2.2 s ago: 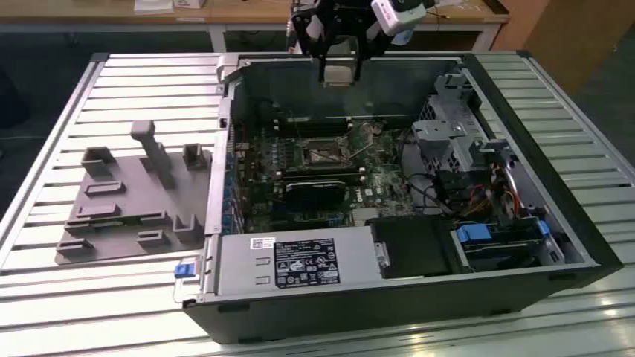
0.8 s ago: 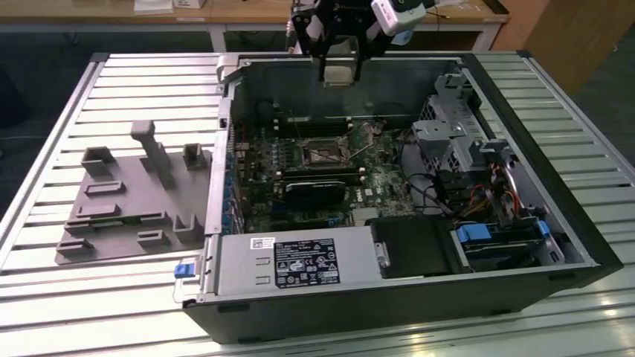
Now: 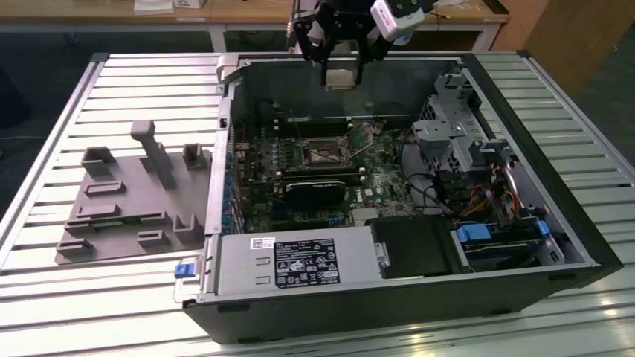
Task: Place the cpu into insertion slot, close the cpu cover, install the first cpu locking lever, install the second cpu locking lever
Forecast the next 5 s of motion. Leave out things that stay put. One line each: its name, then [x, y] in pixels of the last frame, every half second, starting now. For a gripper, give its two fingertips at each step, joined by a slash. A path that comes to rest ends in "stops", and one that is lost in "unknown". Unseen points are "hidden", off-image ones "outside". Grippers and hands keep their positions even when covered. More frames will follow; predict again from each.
silver CPU chip: [340, 79] [340, 83] [338, 87] [337, 91] [336, 94] [336, 97] [335, 99] [334, 102] [335, 104] stops
gripper: [354, 90]/[325, 90] [354, 93]/[325, 94] [352, 96]/[324, 97] [351, 100]/[323, 101] [349, 104]/[322, 105] [348, 108]/[321, 108] [348, 110]/[321, 110] [349, 112]/[322, 110] [350, 114]/[323, 110] stops

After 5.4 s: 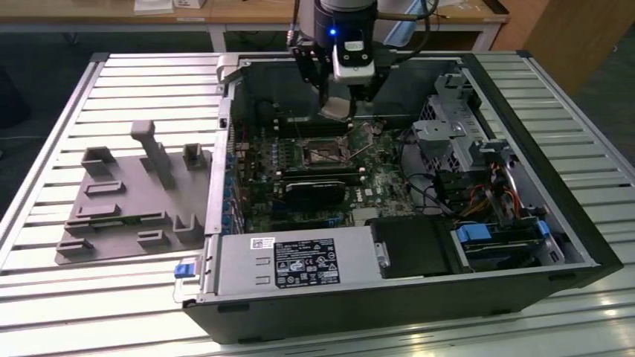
silver CPU chip: [335, 109] [335, 111] [335, 113] [335, 116] [335, 119] [335, 121] [335, 124] [335, 126] [336, 128] stops
gripper: [351, 121]/[326, 112] [351, 123]/[327, 114] [350, 127]/[328, 116] [350, 130]/[329, 117] [349, 133]/[330, 119] [349, 135]/[331, 121] [348, 138]/[332, 122] [347, 141]/[333, 124] [346, 143]/[334, 126] [345, 146]/[335, 128] [344, 148]/[336, 130]

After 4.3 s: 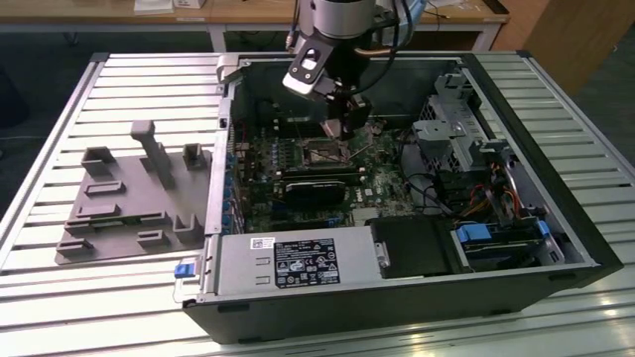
silver CPU chip: [336, 129] [336, 131] [336, 133] [336, 135] [335, 137] [332, 139] [330, 140] [329, 142] stops
gripper: [345, 145]/[335, 127] [344, 147]/[336, 129] [343, 150]/[336, 132] [341, 152]/[336, 134] [338, 154]/[334, 136] [335, 155]/[331, 137] [331, 156]/[328, 138] [330, 157]/[327, 140] stops

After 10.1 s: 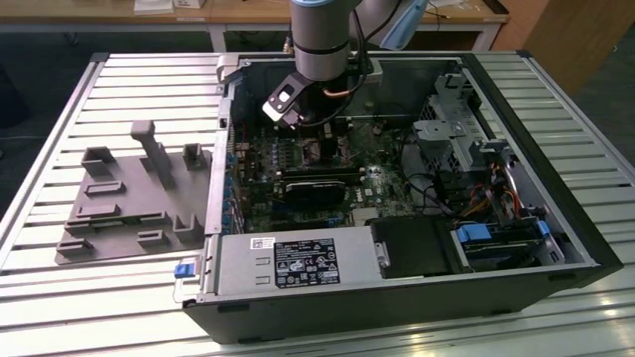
gripper: [326, 166]/[322, 146] [326, 163]/[323, 143] [327, 161]/[323, 140] [327, 161]/[323, 140] [326, 159]/[323, 142] [326, 155]/[324, 148] [325, 152]/[325, 151] [325, 151]/[325, 151] [325, 149]/[325, 149] [326, 145]/[326, 145] [326, 140]/[326, 140]

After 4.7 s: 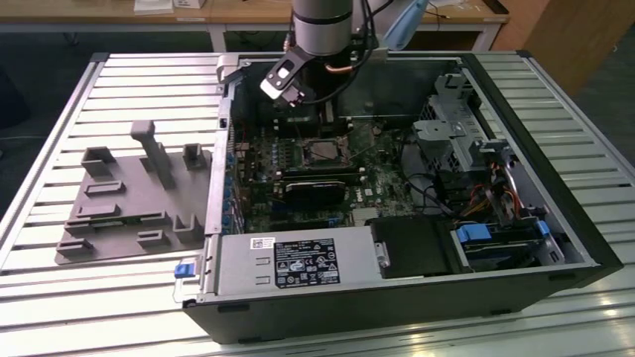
gripper: [326, 143]/[326, 143] [327, 138]/[327, 137] [328, 132]/[328, 132] [328, 131]/[328, 131] [328, 131]/[328, 131] [328, 131]/[328, 131] [329, 131]/[329, 131] [337, 131]/[337, 130] [347, 130]/[347, 130] [357, 130]/[357, 130] [367, 129]/[367, 129]

